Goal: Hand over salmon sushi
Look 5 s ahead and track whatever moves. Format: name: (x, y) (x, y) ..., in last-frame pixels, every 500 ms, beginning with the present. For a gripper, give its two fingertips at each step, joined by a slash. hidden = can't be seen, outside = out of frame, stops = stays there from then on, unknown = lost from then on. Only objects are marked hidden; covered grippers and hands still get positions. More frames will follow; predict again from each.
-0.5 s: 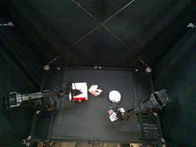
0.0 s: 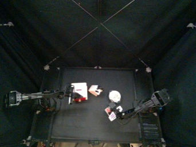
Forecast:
salmon sushi: (108, 111) (106, 110) (104, 109) (102, 108) (102, 109) (102, 110) stops
left gripper: (82, 97)/(82, 96) (86, 101)/(87, 98) (90, 105)/(92, 101) (93, 109)/(96, 103) (93, 110)/(95, 104) (93, 111)/(95, 105) (94, 112)/(97, 104) (96, 112)/(99, 104) (97, 113)/(100, 105) (97, 113)/(101, 106) (98, 112)/(100, 107)
right gripper: (107, 113)/(110, 108) (105, 112)/(108, 107) (103, 110)/(105, 107) (102, 110)/(104, 106) (101, 111)/(103, 107) (101, 112)/(103, 108) stops

